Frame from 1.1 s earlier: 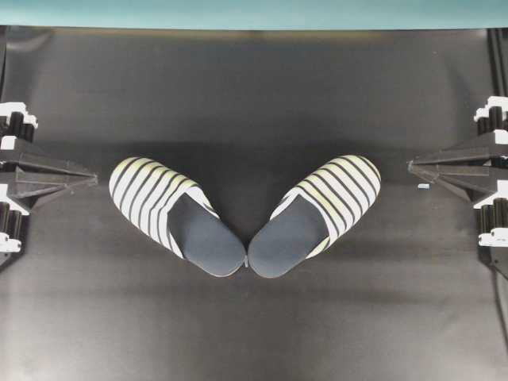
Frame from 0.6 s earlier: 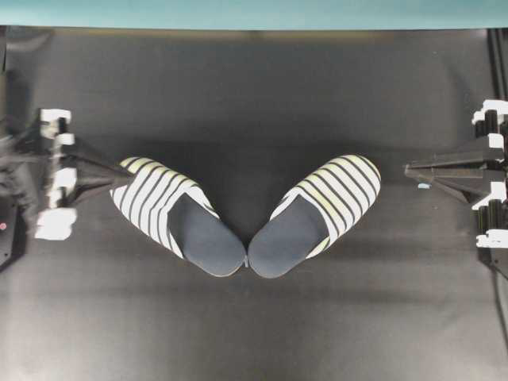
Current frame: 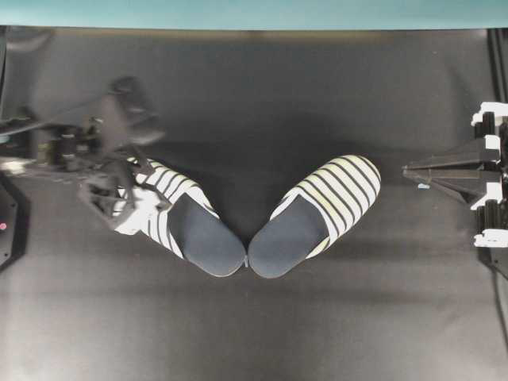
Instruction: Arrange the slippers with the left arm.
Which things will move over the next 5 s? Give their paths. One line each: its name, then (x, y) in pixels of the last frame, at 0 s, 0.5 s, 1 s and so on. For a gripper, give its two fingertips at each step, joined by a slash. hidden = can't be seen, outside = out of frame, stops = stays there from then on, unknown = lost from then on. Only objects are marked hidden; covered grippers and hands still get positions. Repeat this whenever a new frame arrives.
striped slipper: (175, 216) (175, 216) (175, 216) (186, 210) (199, 203) (213, 195) (214, 198) (214, 201) stops
robot's left gripper: (151, 166)/(171, 205) (168, 179)/(193, 219) (150, 176)/(176, 212) (162, 190)/(164, 194) (203, 164)/(204, 170) (213, 165)/(214, 170) (213, 171)/(214, 176) (212, 163)/(218, 196) (251, 174)/(243, 224) (331, 176)/(303, 218) (348, 183)/(326, 216)
robot's right gripper: (412, 178)/(411, 170) (416, 178)/(415, 171) (416, 180)/(416, 173) (416, 180)/(415, 173) (419, 180)/(419, 173) stops

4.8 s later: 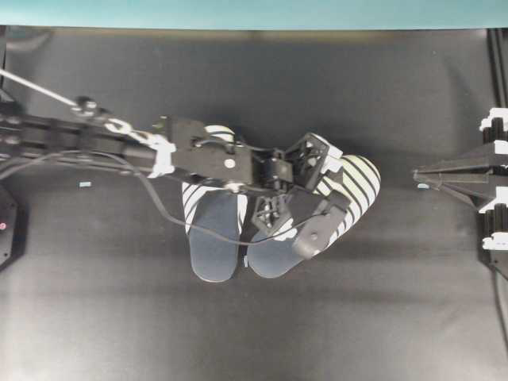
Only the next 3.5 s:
striped slipper: (316, 216) (320, 213) (310, 195) (284, 176) (286, 175) (292, 183) (298, 191) (302, 197)
robot's left gripper: (344, 178)/(317, 217) (340, 197)/(337, 201) (334, 169)/(333, 175) (296, 151)/(296, 157) (293, 154)/(293, 159) (293, 159)/(293, 164) (296, 143)/(294, 183) (294, 143)/(291, 192)

